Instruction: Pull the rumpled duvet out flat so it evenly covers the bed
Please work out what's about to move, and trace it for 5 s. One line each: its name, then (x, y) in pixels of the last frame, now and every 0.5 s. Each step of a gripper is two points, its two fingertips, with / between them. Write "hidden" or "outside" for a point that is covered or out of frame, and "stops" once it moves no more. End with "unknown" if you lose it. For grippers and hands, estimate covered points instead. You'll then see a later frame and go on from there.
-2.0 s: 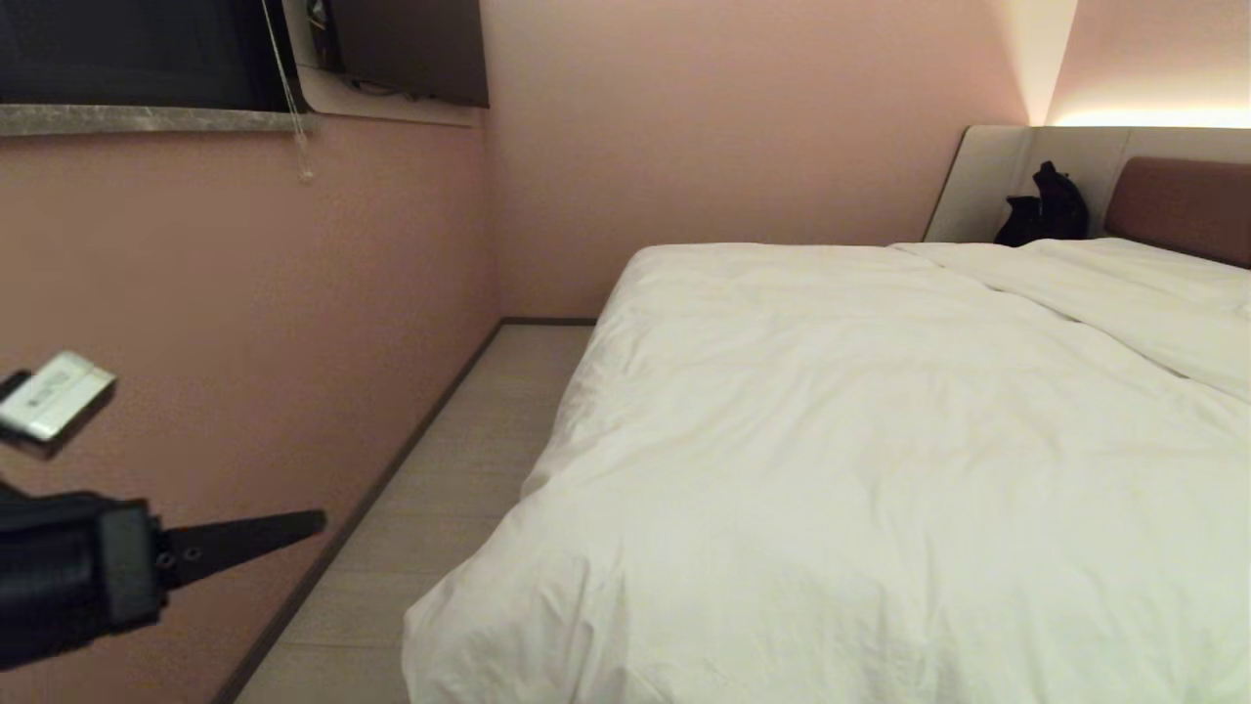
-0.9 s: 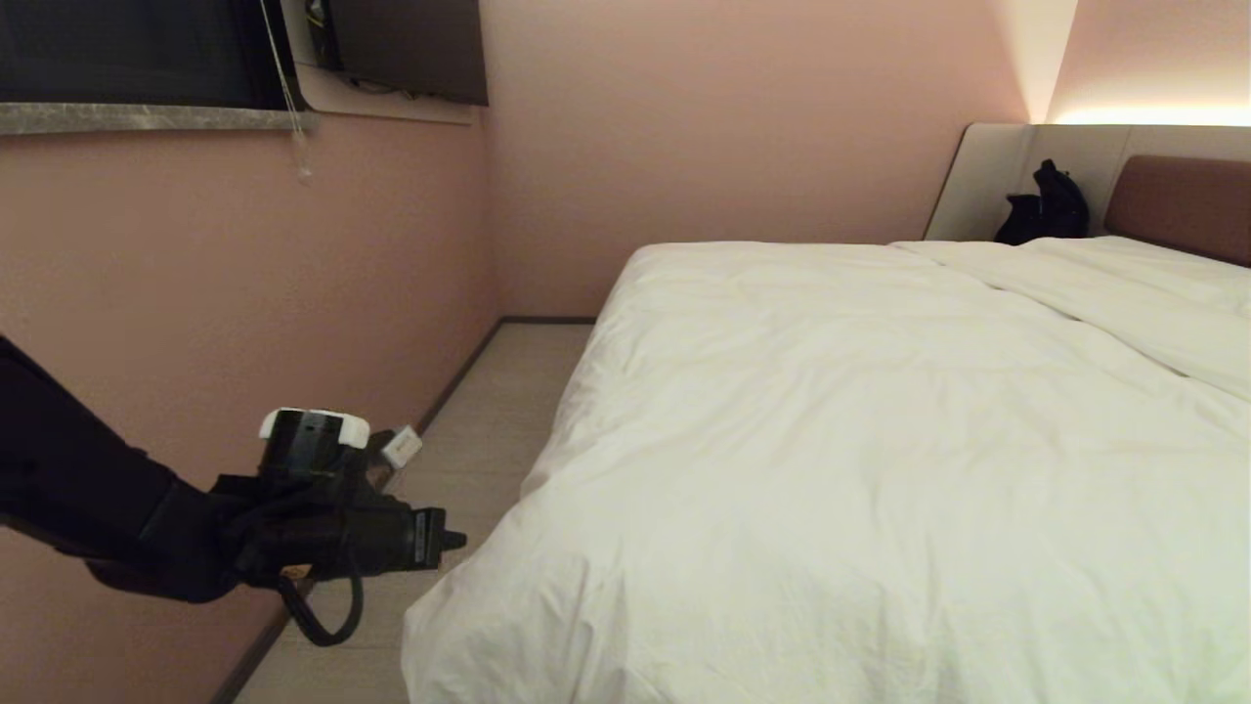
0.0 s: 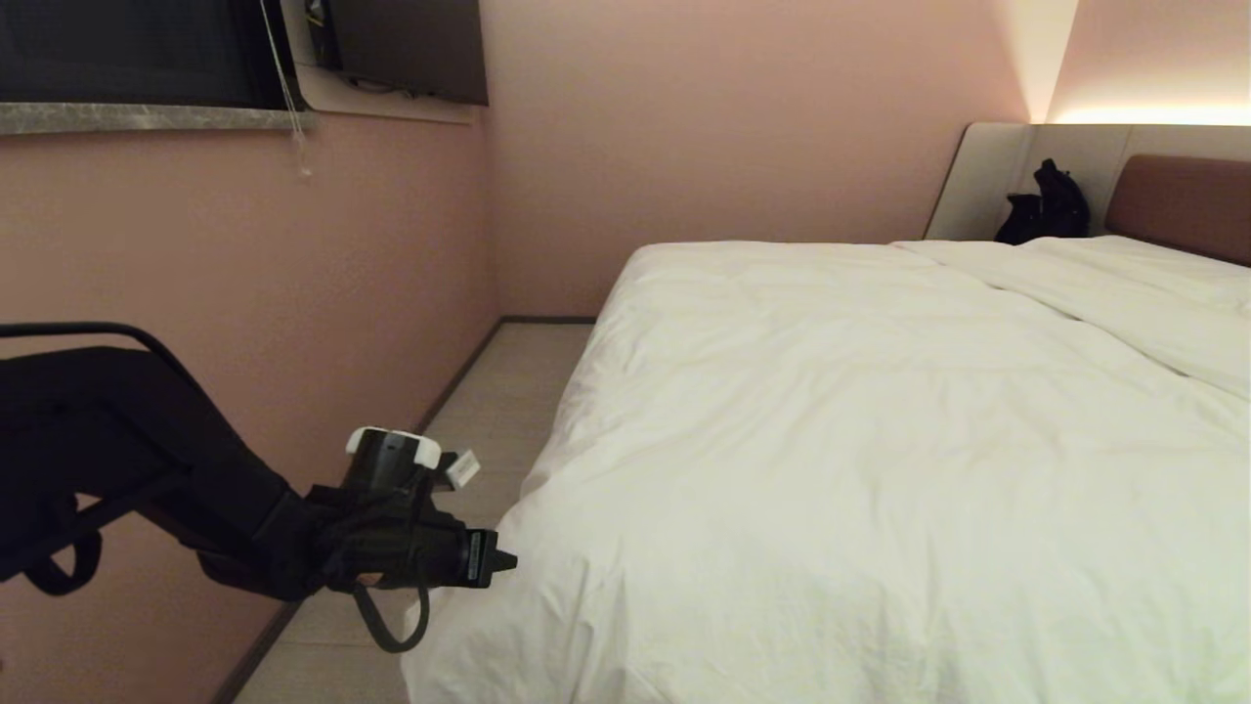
robot's left gripper: (499, 559)/(517, 559) (478, 550)/(522, 568) (484, 555)/(534, 581) (491, 553)/(545, 584) (502, 552)/(558, 587) (506, 550)/(562, 586) (522, 559)/(545, 574) (532, 566)/(534, 567) (509, 573)/(510, 574) (479, 565)/(481, 566) (482, 465)/(484, 465)

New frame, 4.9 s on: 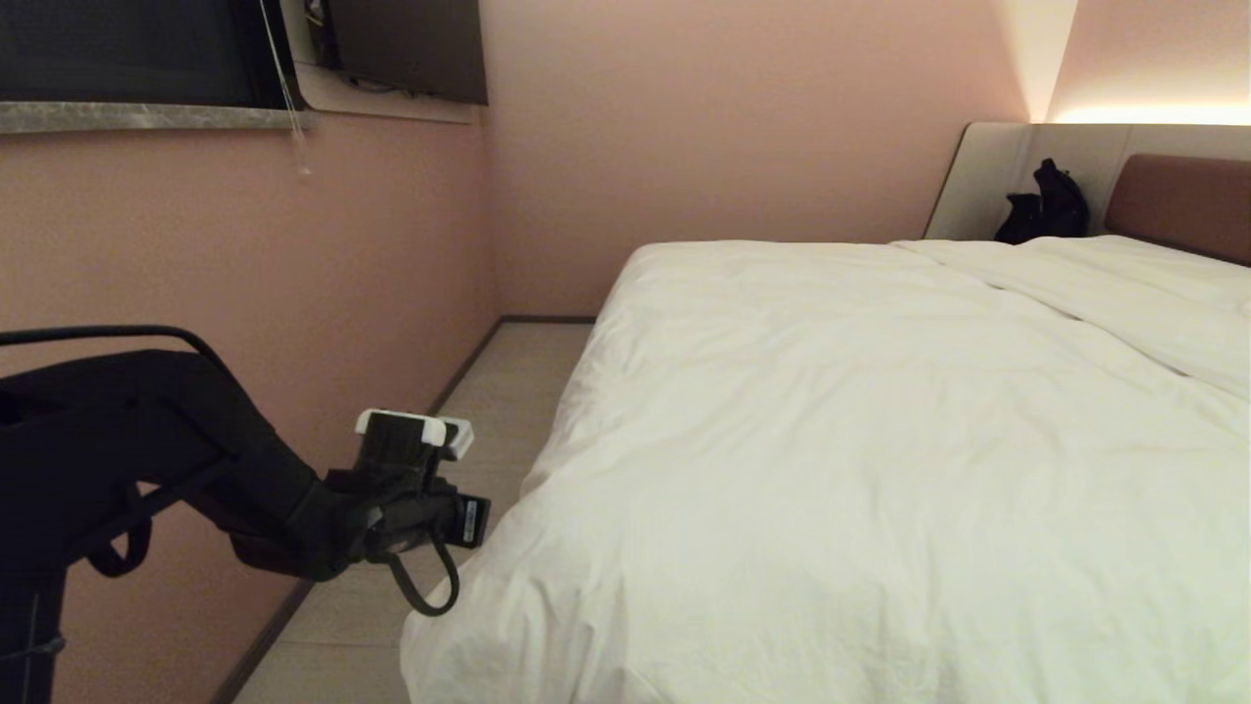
robot's left gripper: (478, 506)/(480, 507) (506, 384)/(508, 384) (555, 401)/(556, 401) (561, 437)/(562, 437) (569, 471)/(570, 471) (564, 492)/(565, 492) (546, 533)/(548, 534) (524, 573)/(526, 574) (500, 616)/(502, 617) (482, 645)/(484, 646) (469, 654)/(471, 655)

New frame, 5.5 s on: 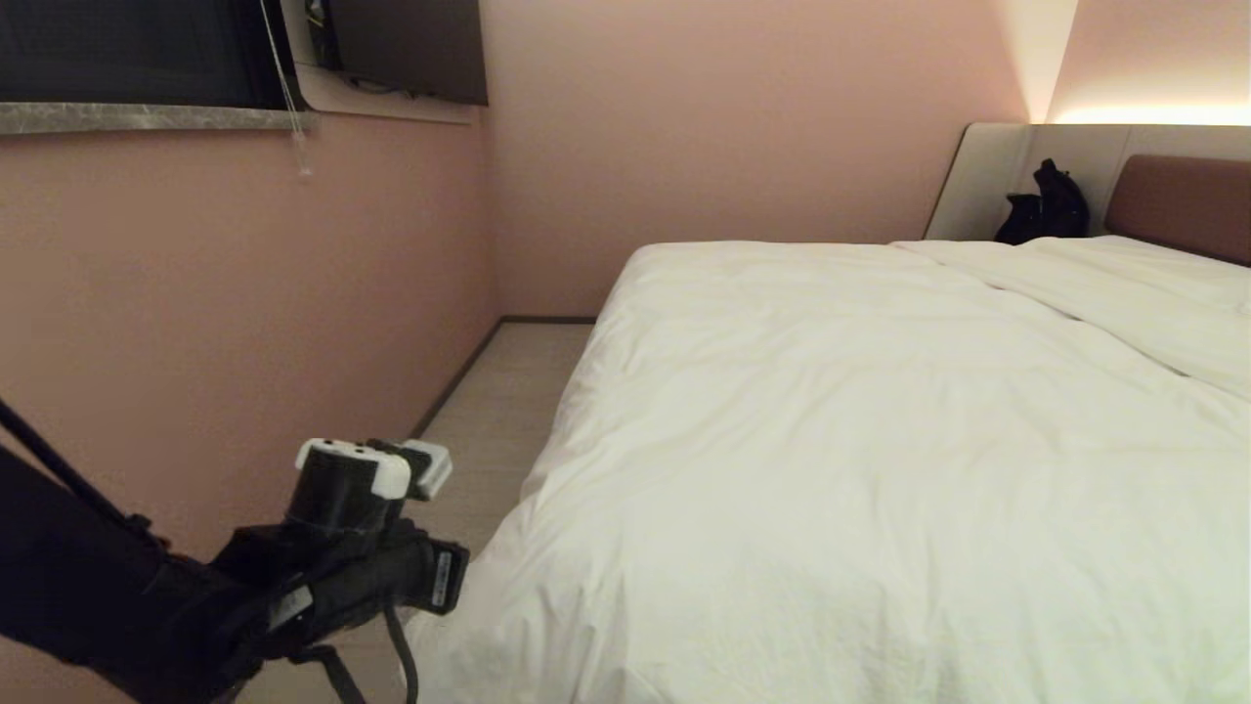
robot's left gripper: (453, 543)/(456, 544) (365, 423)/(368, 423) (255, 411)/(259, 411) (117, 408)/(122, 407) outside outside outside outside outside outside outside

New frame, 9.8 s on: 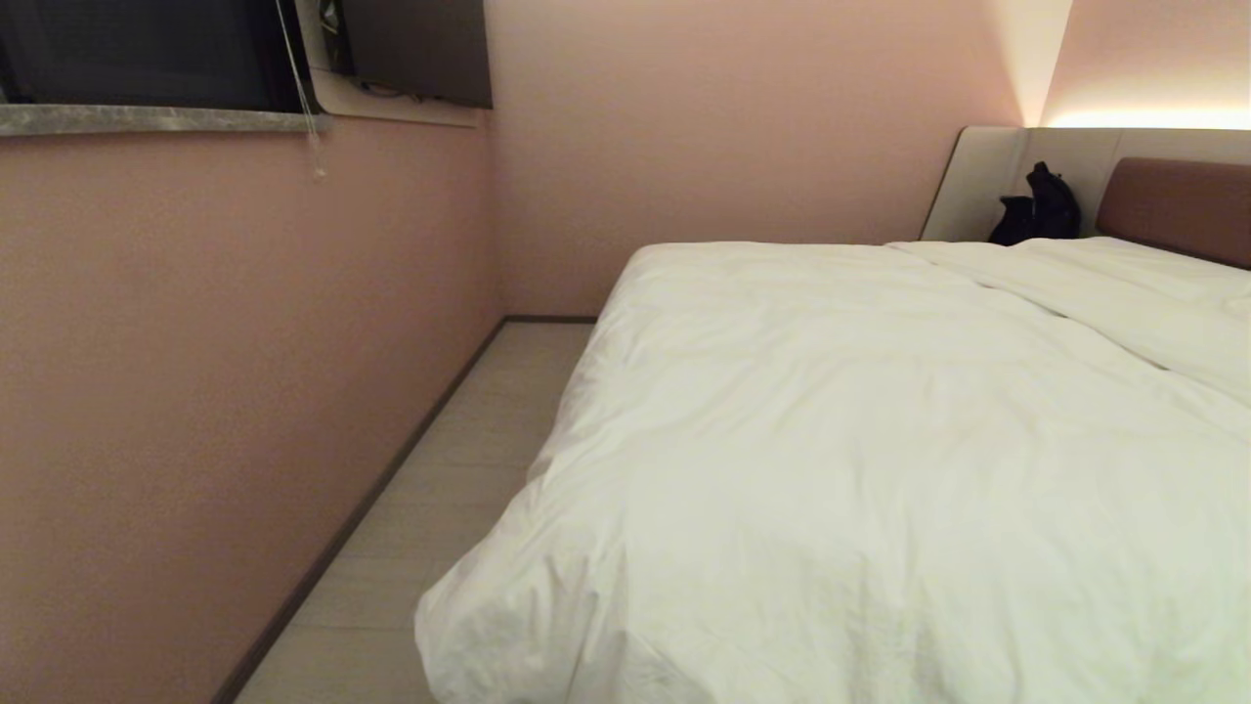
white duvet: (885, 477) (890, 472) (893, 467) (893, 467) (898, 467) (922, 465) (936, 463) (950, 461) (950, 457) (947, 446) (944, 438)

